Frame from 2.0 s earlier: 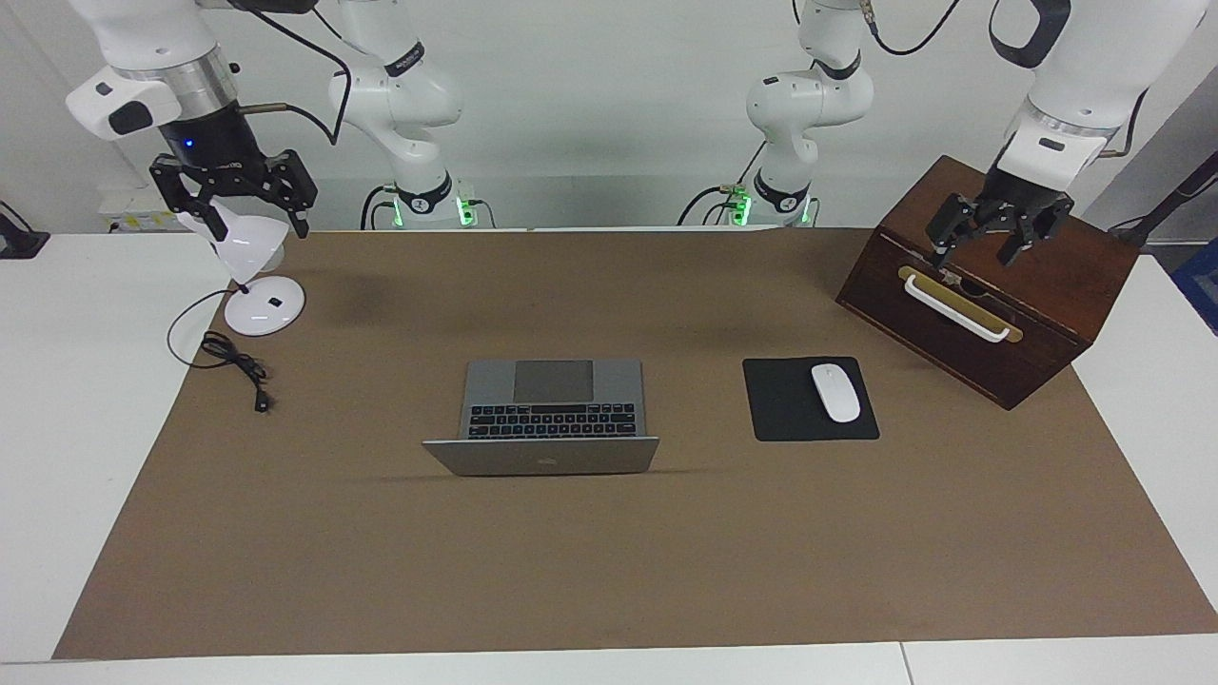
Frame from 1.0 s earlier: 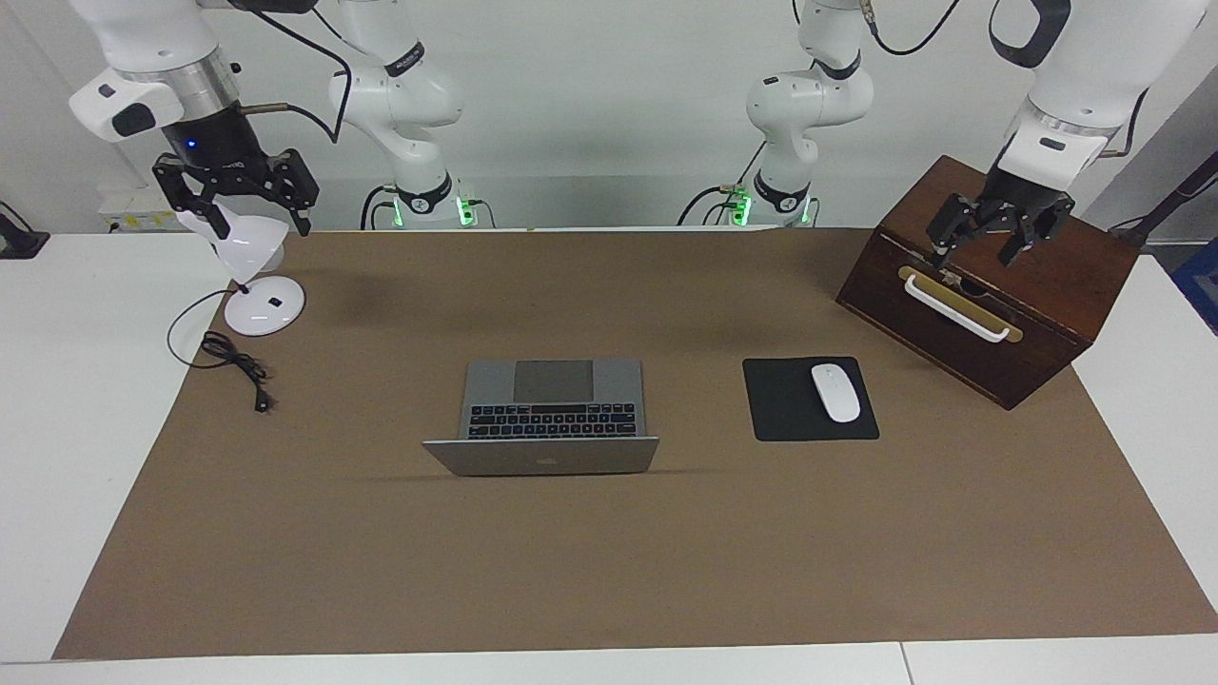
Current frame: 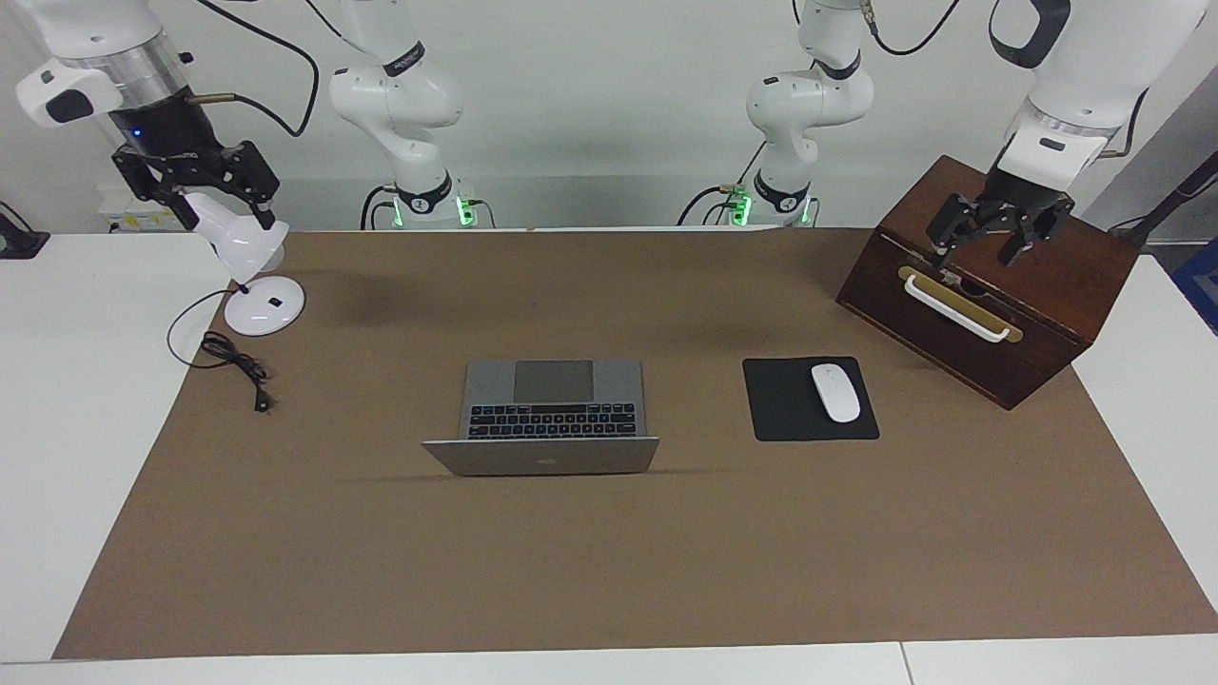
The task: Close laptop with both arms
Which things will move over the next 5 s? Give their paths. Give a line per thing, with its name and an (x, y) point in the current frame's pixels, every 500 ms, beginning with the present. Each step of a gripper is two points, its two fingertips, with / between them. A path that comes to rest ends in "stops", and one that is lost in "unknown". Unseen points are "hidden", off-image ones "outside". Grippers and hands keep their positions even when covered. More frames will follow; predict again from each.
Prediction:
robot's left gripper: (943, 262)/(1003, 258) (928, 263)/(990, 260) (921, 263)/(983, 261) (931, 268)/(976, 266) (956, 275)/(957, 275) (894, 292)/(894, 292) (797, 306)/(797, 306) (714, 299)/(715, 299) (665, 326)/(666, 327) (649, 347)/(650, 347) (635, 365)/(636, 365)
robot's right gripper: (194, 225)/(264, 225) (192, 227)/(263, 227) (182, 246)/(256, 249) (179, 257)/(256, 257) (159, 292)/(239, 294) (148, 366)/(232, 366) (165, 436)/(251, 434) (264, 495)/(339, 495) (389, 487)/(446, 491) (473, 486)/(474, 486) (489, 485)/(490, 485)

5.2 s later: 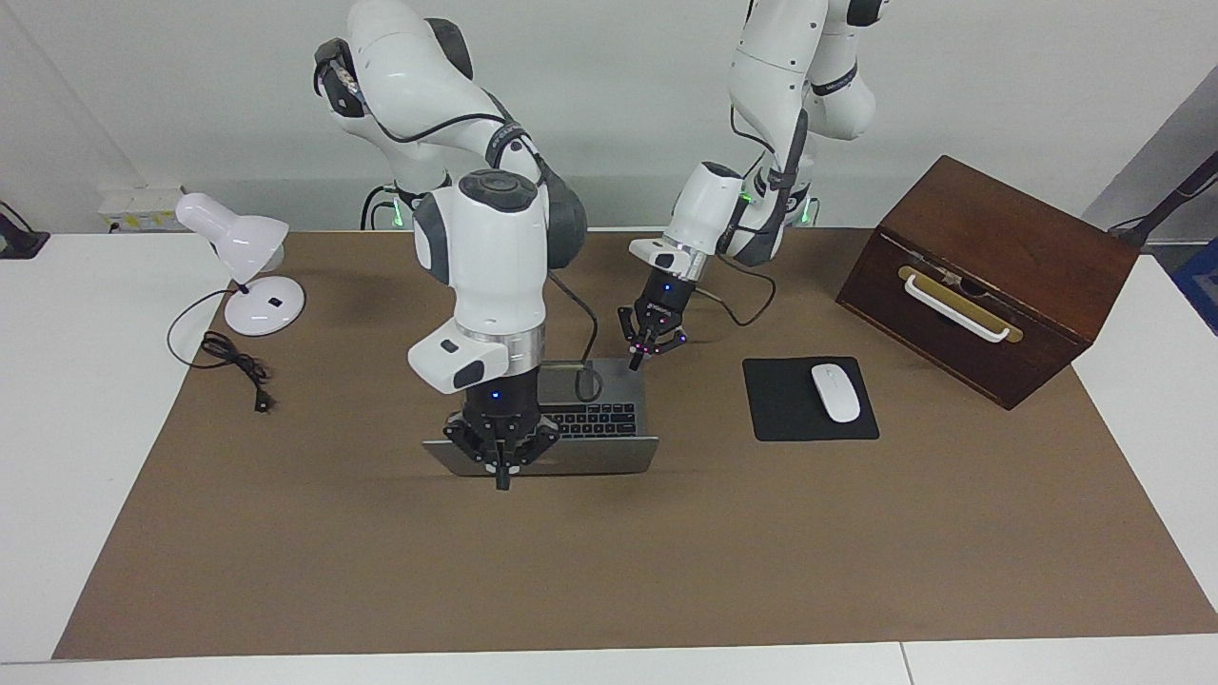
robot's right gripper: (498, 486)/(498, 486) (540, 474)/(541, 474) (546, 451)/(547, 451) (540, 439)/(540, 439) (545, 424)/(546, 424) (545, 428)/(546, 428) (545, 432)/(546, 432) (545, 432)/(545, 432) (527, 468)/(527, 468) (417, 487)/(418, 487) (300, 404)/(332, 402)

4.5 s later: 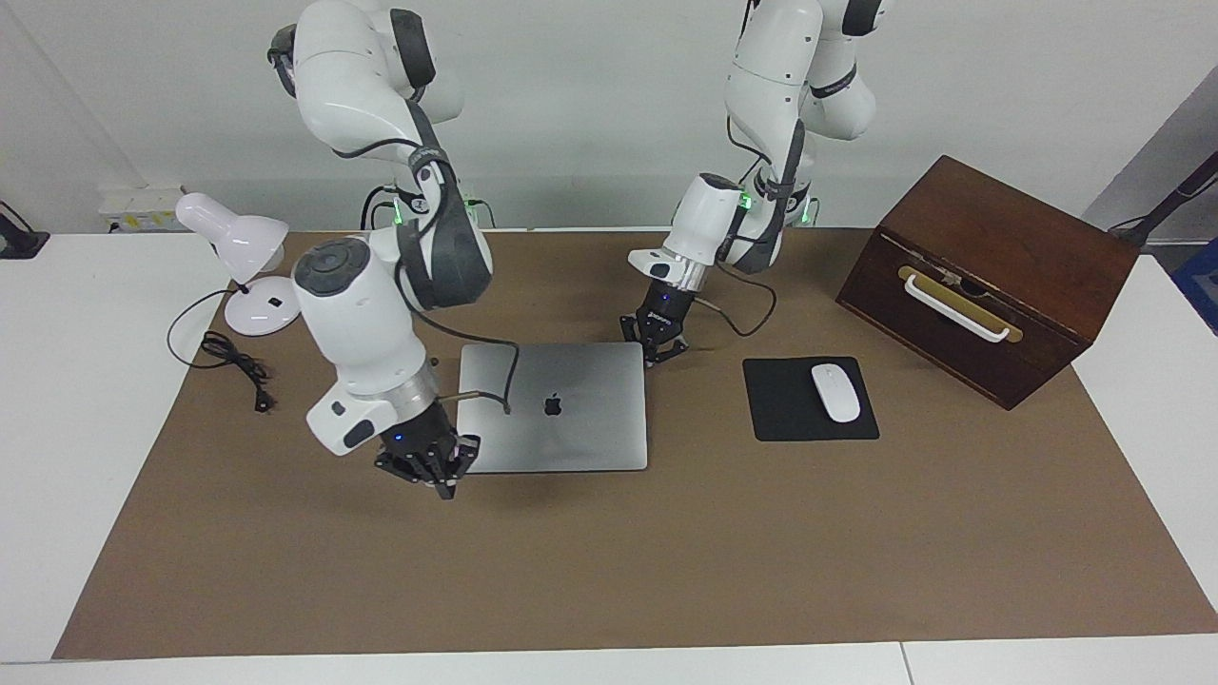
robot's left gripper: (637, 377)/(637, 377) (652, 358)/(653, 358) (671, 322)/(671, 322) (725, 275)/(725, 275) (795, 252)/(796, 252) (855, 246)/(905, 252) (912, 245)/(975, 247) (947, 246)/(1014, 248) (948, 262)/(1012, 263) stops
robot's right gripper: (400, 482)/(401, 482) (296, 396)/(334, 394) (277, 344)/(353, 344) (196, 301)/(274, 305) (173, 292)/(255, 290) (183, 290)/(263, 292) (183, 287)/(262, 290) (197, 272)/(274, 274) (208, 273)/(282, 276) (220, 273)/(293, 275) (246, 266)/(318, 265)

